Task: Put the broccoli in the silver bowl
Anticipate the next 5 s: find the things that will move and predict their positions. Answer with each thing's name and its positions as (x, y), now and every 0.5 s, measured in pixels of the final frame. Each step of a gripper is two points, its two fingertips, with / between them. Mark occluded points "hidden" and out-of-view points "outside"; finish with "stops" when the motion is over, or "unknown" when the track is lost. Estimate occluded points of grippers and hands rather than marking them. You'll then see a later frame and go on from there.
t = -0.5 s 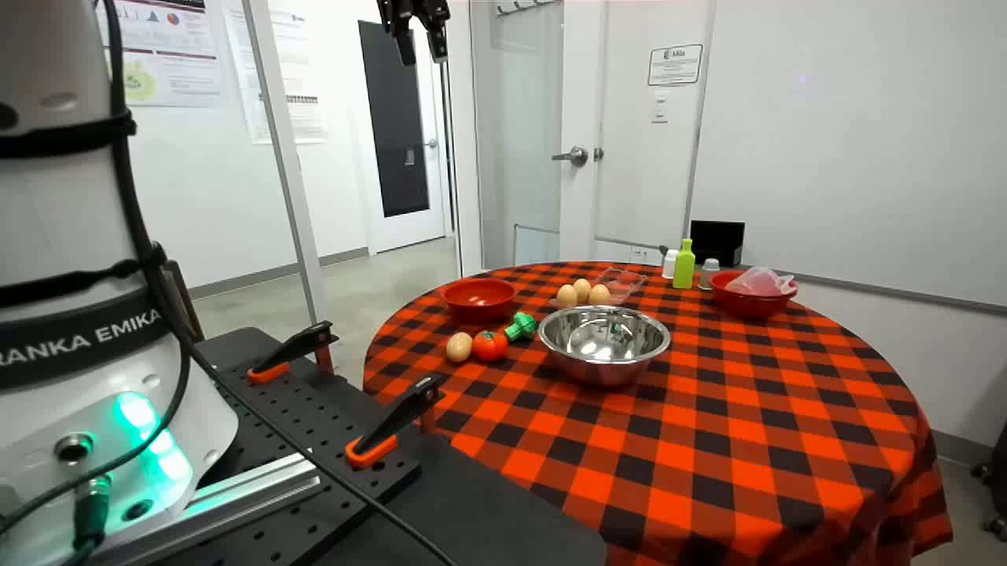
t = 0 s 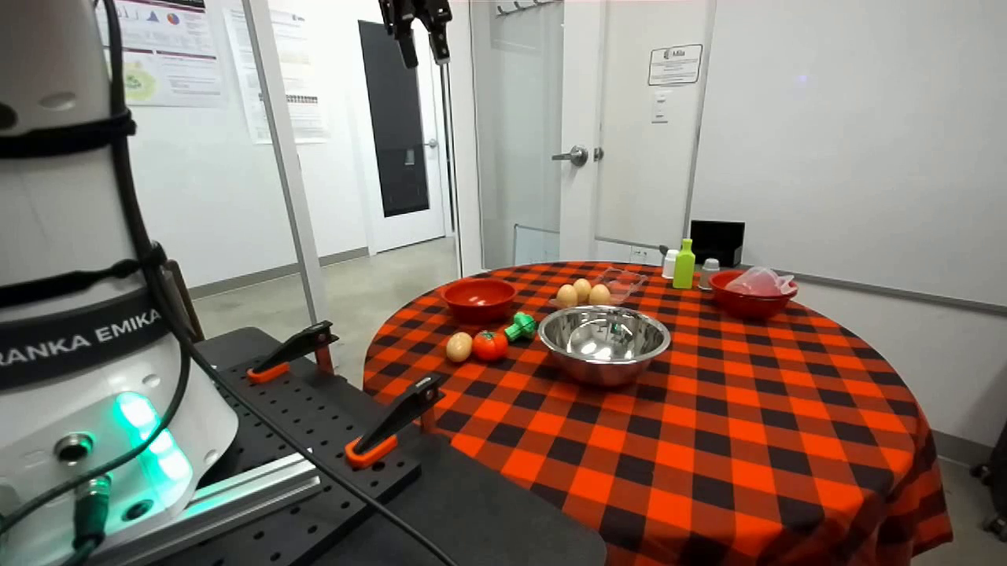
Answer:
green toy broccoli: (521, 327) (521, 327) (521, 327) (521, 327) (521, 327) (521, 327) (521, 327) (521, 327) (525, 321) (535, 307) (545, 293)
gripper: (445, 64)/(416, 67) (462, 133)/(435, 130) (470, 215)/(446, 204) (487, 274)/(464, 259) (499, 306)/(476, 292) (519, 318)/(495, 305) (533, 330)/(509, 317) (535, 333)/(512, 322) (532, 335)/(518, 327) (534, 329)/(520, 321) (548, 303)/(535, 295)

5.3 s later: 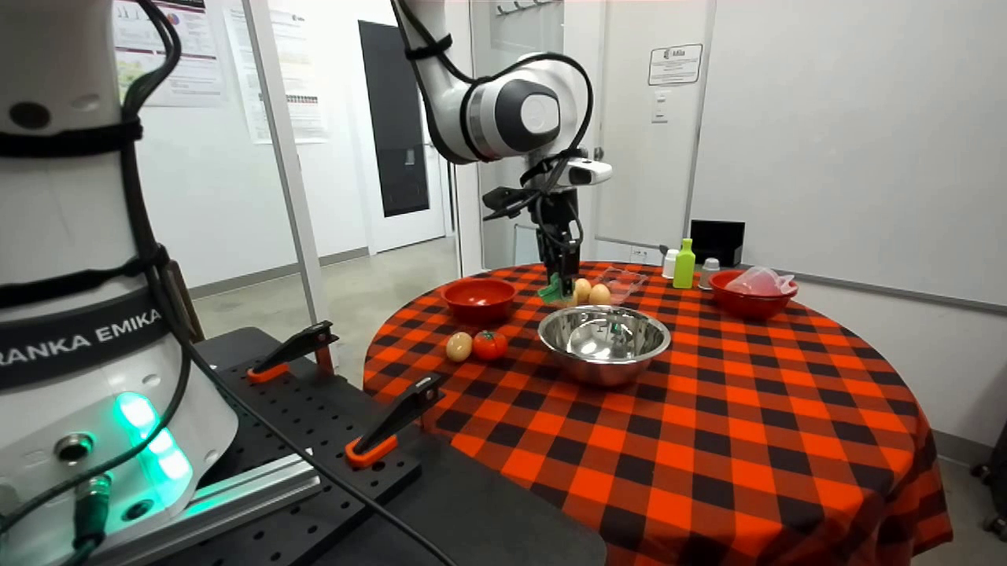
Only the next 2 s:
green toy broccoli: (554, 286) (577, 313) (596, 341) (599, 357) (599, 358)
gripper: (566, 298)/(554, 289) (593, 319)/(583, 308) (605, 353)/(600, 338) (603, 370)/(601, 350) (604, 366)/(602, 340)

